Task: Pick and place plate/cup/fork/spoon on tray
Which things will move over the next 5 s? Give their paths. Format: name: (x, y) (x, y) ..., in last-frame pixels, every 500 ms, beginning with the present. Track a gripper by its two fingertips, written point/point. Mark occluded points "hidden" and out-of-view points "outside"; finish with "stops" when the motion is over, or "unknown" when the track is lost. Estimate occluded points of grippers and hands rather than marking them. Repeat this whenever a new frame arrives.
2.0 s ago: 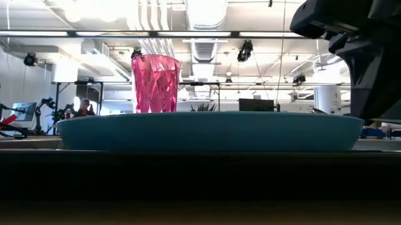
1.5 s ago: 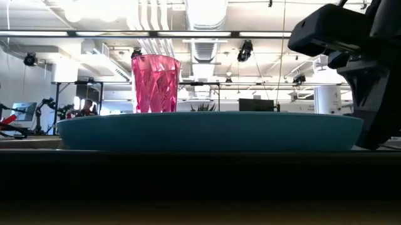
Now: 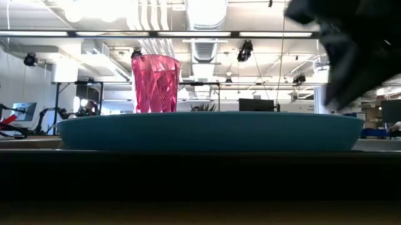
right gripper: (325, 106)/(337, 111) (299, 73)/(307, 76) (298, 83)/(305, 86) (302, 96)/(309, 99) (306, 109)/(314, 111) (310, 122)/(319, 124) (308, 131)/(316, 132) (307, 135)/(315, 136) (311, 138)/(319, 139) (312, 141)/(320, 142) (314, 142)/(318, 142)

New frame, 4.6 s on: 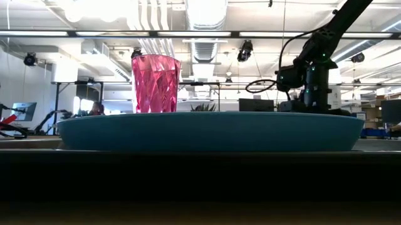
iridescent metal fork: hidden hidden hidden hidden (282, 70) (297, 67) (341, 93) (366, 104) (375, 114) hidden hidden
right gripper: (311, 141)/(319, 142) (315, 142)/(318, 142) (316, 142)/(318, 143) (297, 128)/(300, 128) (281, 91)/(284, 91) (287, 67)/(291, 68) (331, 94)/(337, 95) (370, 107)/(377, 108) (391, 120)/(397, 122) (394, 133)/(400, 134) (394, 144)/(400, 146)

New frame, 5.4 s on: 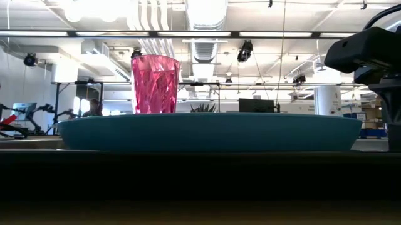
blue plate: (210, 132) (210, 132) (210, 132) (210, 132) (210, 132) (212, 132) (224, 133) (234, 134) stops
pink translucent cup: (155, 99) (155, 99) (155, 99) (155, 99) (155, 99) (157, 99) (162, 100) (166, 101) stops
dark metal tray: (200, 170) (200, 170) (200, 170) (200, 170) (200, 170) (201, 169) (205, 165) (208, 162) stops
right gripper: (393, 154)/(400, 156) (376, 143)/(386, 146) (358, 133)/(371, 137) (318, 114)/(328, 118) (294, 124)/(300, 126) (279, 140)/(284, 142) (280, 141)/(285, 142) (273, 130)/(277, 131) (241, 86)/(244, 88) outside outside
left gripper: outside outside outside outside (100, 24)/(103, 21) (98, 20)/(101, 17) (96, 17)/(98, 13) (94, 26)/(97, 21) (91, 66)/(96, 62) (107, 94)/(111, 91) (122, 123)/(125, 120)

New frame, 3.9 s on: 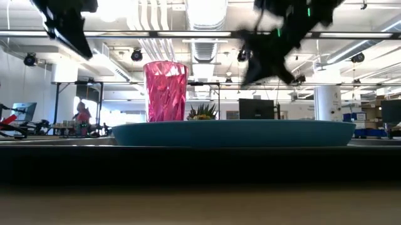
blue plate: (234, 134) (234, 134) (234, 134) (228, 134) (218, 134) (211, 134) (207, 134) (202, 134) (202, 134) (204, 134) (211, 134)
dark metal tray: (208, 162) (208, 162) (208, 162) (207, 161) (204, 160) (202, 160) stops
right gripper: (241, 86)/(244, 88) outside outside outside outside outside outside (232, 74)/(235, 76) (231, 117)/(237, 120) (242, 131)/(249, 133) (246, 130)/(253, 132)
left gripper: (88, 60)/(93, 56) (103, 89)/(108, 85) (119, 117)/(122, 115) (121, 132)/(126, 130) (116, 138)/(121, 136) (114, 125)/(119, 123) (116, 100)/(120, 97) (117, 74)/(120, 71) (117, 76)/(120, 73) stops

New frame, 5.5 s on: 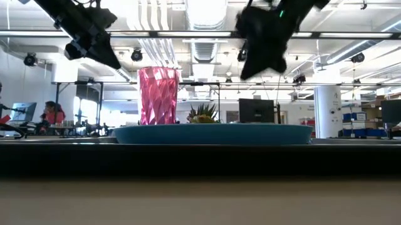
blue plate: (213, 134) (213, 134) (213, 134) (213, 134) (213, 134) (213, 134) (212, 134) (173, 134) (164, 134) (170, 127) (174, 123)
right gripper: (241, 78)/(244, 80) (264, 95)/(268, 97) (283, 116)/(286, 119) (266, 128)/(270, 130) (261, 129)/(265, 130) (258, 129)/(263, 131) (260, 135)/(265, 136) (247, 140)/(254, 142) (248, 126)/(253, 127) (248, 131)/(255, 133) (245, 139)/(254, 140)
left gripper: (118, 70)/(121, 67) (115, 64)/(118, 61) (114, 59)/(117, 56) (115, 58)/(118, 55) (115, 58)/(118, 55) (115, 58)/(118, 54) (115, 58)/(118, 54) (115, 58)/(118, 55) (116, 65)/(119, 62) stops

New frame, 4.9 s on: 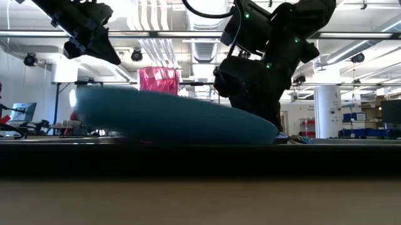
blue plate: (175, 119) (172, 134) (178, 134) (189, 134) (203, 134) stops
right gripper: (248, 140)/(257, 141) (237, 133)/(245, 135) (241, 124)/(248, 126) (252, 131)/(260, 133) (258, 126)/(265, 128) (248, 109)/(254, 112) (229, 109)/(234, 112) (210, 109)/(214, 112) (209, 92)/(213, 95) (214, 71)/(217, 74) (217, 54)/(220, 57)

